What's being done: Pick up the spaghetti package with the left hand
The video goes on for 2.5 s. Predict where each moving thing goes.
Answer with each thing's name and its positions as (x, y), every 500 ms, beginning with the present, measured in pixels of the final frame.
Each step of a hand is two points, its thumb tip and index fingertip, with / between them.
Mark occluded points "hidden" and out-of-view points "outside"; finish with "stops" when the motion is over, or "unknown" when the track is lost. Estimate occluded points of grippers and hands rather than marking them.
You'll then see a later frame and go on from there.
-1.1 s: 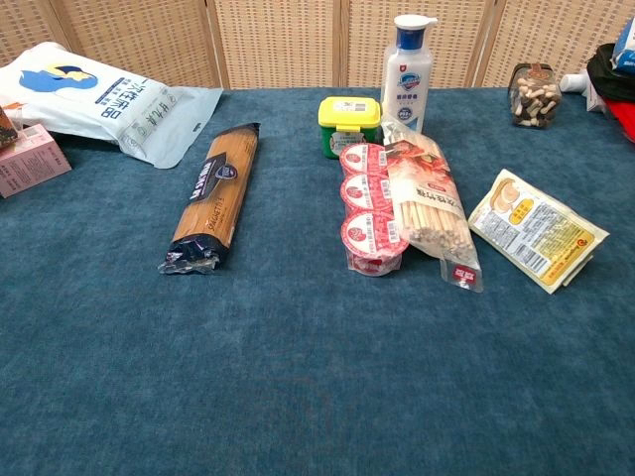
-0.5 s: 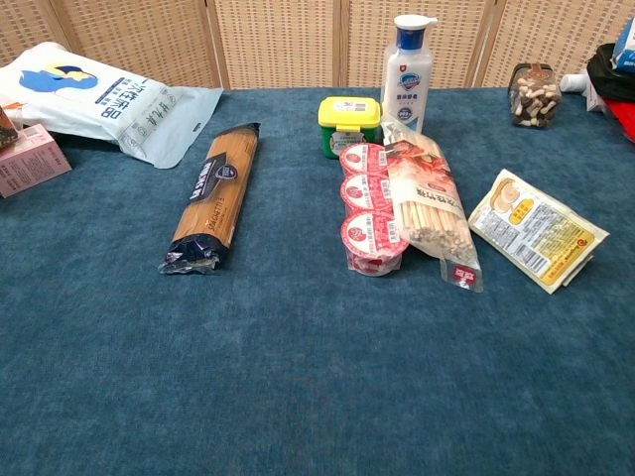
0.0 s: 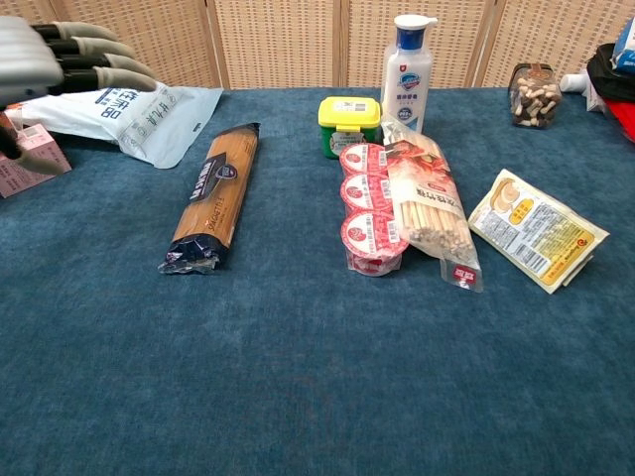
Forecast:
spaghetti package: (216, 193) (216, 193) (217, 193) (219, 184) (207, 145) (186, 105)
silver five-fingered robot hand: (62, 171)/(155, 86) (128, 204)/(229, 151) (166, 233)/(256, 199) (185, 231)/(246, 212) (175, 173)/(223, 149) (134, 86)/(189, 59)

